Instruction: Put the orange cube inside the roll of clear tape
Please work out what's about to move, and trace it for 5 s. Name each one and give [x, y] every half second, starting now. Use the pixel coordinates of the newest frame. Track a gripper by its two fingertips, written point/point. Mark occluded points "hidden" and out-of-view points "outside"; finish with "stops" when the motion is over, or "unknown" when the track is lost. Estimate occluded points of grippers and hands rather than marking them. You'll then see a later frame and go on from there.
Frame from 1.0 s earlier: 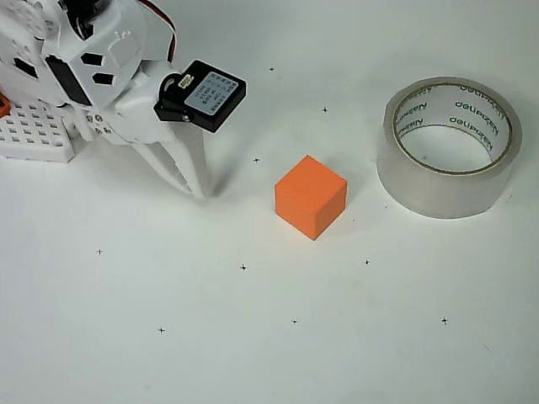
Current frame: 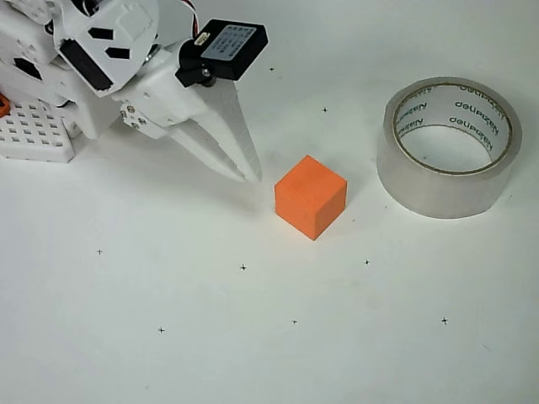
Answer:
orange cube: [311, 197] [311, 197] [319, 199] [324, 200] [324, 200] [324, 200] [324, 200] [324, 205] [323, 211] [323, 211] [343, 169]
white robot gripper: [245, 181]/[258, 182] [229, 179]/[274, 185] [268, 174]/[336, 174] [295, 164]/[374, 165] [292, 150]/[375, 161] [285, 153]/[368, 170] [278, 165]/[360, 185] [278, 178]/[359, 198] [280, 190]/[359, 210] [298, 199]/[356, 215] [314, 161]/[376, 169]

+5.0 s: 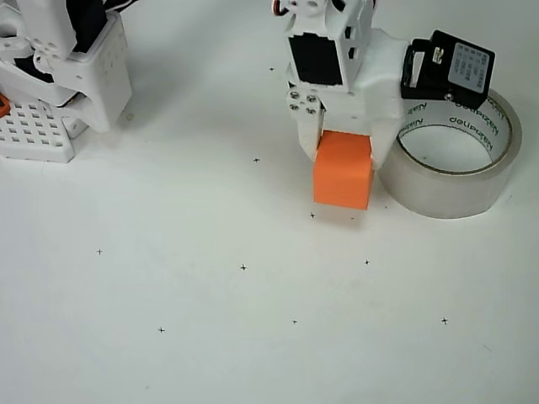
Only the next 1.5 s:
orange cube: [343, 169] [383, 144] [424, 119] [464, 93]
white robot gripper: [314, 161]/[376, 169] [351, 140]/[416, 139] [388, 119]/[456, 109] [425, 98]/[496, 79]

